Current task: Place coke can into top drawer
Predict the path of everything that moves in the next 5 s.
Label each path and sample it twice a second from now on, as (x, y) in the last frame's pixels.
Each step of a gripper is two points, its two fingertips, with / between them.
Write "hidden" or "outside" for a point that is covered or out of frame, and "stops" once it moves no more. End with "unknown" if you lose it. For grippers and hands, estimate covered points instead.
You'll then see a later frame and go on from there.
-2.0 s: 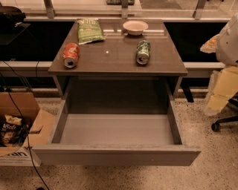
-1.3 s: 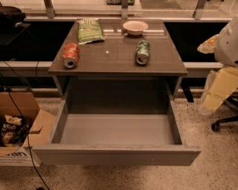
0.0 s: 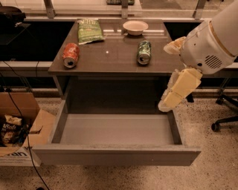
robot gripper: (162, 109)/(164, 49) (142, 103)/(149, 47) (121, 96)/(133, 46) (104, 91)/(120, 44) (94, 86)/(110, 42) (92, 86)/(110, 44) (84, 87)/(104, 46) (77, 84)/(99, 46) (71, 81)/(94, 46) (67, 78)/(90, 46) (62, 76)/(86, 45)

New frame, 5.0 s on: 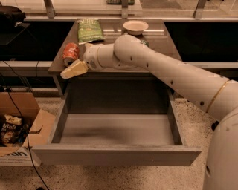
red coke can: (71, 55) (71, 55) (71, 55) (71, 55) (71, 55) (70, 54) (70, 50) (71, 45) (75, 46) (84, 52) (97, 69)
robot gripper: (62, 76)/(86, 45) (57, 73)/(81, 44) (56, 70)/(80, 44) (56, 68)/(82, 45) (56, 66)/(82, 47) (58, 63)/(80, 49) (63, 57)/(75, 50) (66, 54)/(79, 46) (73, 54)/(85, 45) (83, 60)/(94, 49) (97, 78)/(107, 64)

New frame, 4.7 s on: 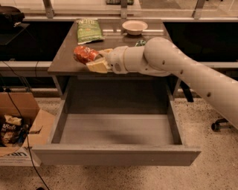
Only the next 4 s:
red coke can: (88, 56) (101, 75) (110, 102) (107, 115) (105, 121) (105, 122) (106, 124) stops
robot gripper: (87, 65)/(98, 52) (103, 84)/(112, 70) (114, 110)/(122, 94) (111, 123)/(118, 108) (109, 128)/(116, 113) (108, 129)/(115, 115) (109, 129)/(116, 116) stops

